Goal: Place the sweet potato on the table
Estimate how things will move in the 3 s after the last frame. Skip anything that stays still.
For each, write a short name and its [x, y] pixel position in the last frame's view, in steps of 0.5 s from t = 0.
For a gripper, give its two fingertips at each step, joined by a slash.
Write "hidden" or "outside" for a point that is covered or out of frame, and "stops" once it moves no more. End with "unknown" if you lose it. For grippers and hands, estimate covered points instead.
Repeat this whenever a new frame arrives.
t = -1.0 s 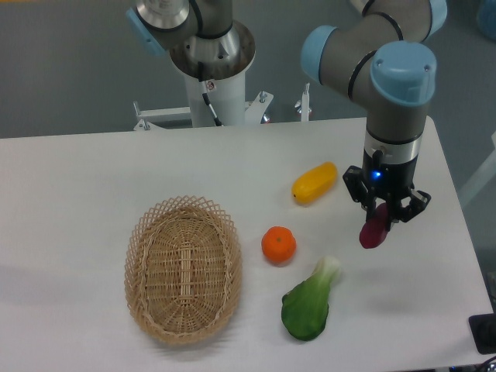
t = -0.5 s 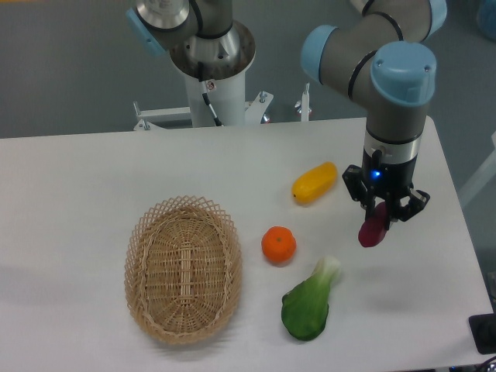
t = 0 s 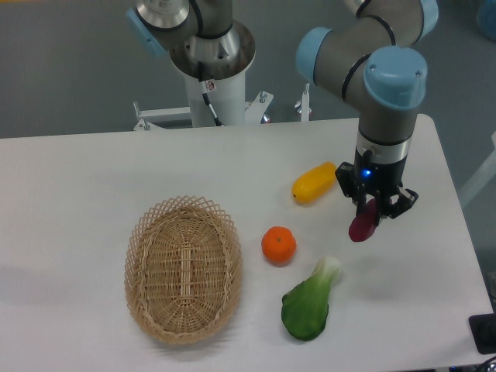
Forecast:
purple sweet potato: [364, 220] [371, 200] [371, 199] [371, 198] [373, 200] [374, 203] [376, 205]
gripper: [375, 220]/[365, 215] [379, 200]/[370, 194] [397, 199]/[389, 193] [377, 199]/[370, 193] [383, 204]/[366, 189] [399, 207]/[367, 184] [435, 211]/[392, 192]

